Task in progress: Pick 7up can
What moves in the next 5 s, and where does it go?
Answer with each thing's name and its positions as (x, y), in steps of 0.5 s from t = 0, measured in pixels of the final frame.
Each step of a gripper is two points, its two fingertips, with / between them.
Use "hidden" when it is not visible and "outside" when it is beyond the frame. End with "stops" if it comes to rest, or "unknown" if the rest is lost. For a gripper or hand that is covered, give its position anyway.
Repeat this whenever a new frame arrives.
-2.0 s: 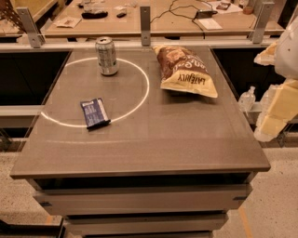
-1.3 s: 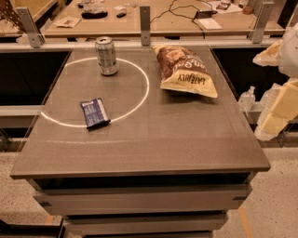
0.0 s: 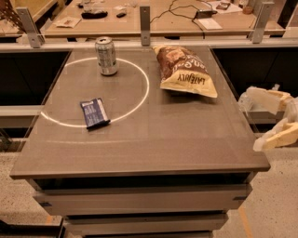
robot gripper: (257, 146)/(250, 92) (266, 126)/(257, 76) (269, 114)/(264, 68) (258, 111)/(264, 68) (246, 108)/(263, 68) (239, 104)/(253, 64) (224, 104)/(244, 62) (199, 96)/(228, 60) (180, 84)/(210, 55) (159, 80)/(195, 50) (144, 74)/(181, 42)

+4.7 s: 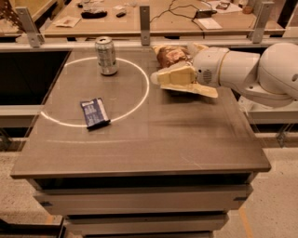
robot gripper: (154, 78)/(190, 47) (139, 72)/(176, 40) (126, 68)/(162, 36) (113, 66)/(148, 35) (100, 64)/(136, 35) (96, 62)/(129, 36) (92, 62)/(124, 36) (89, 62)/(120, 36) (88, 63)/(118, 37) (89, 61)/(113, 37) (92, 51)/(103, 36)

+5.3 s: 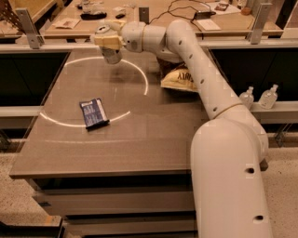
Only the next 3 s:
silver 7up can: (109, 45) (111, 42) (120, 30) (131, 20) (141, 15) (137, 24) (134, 33)
robot gripper: (93, 39)/(103, 24) (97, 36)/(105, 21) (105, 24)/(112, 8) (116, 10)/(122, 0) (125, 2)/(130, 0) (121, 10)/(125, 4) (117, 18)/(120, 8)

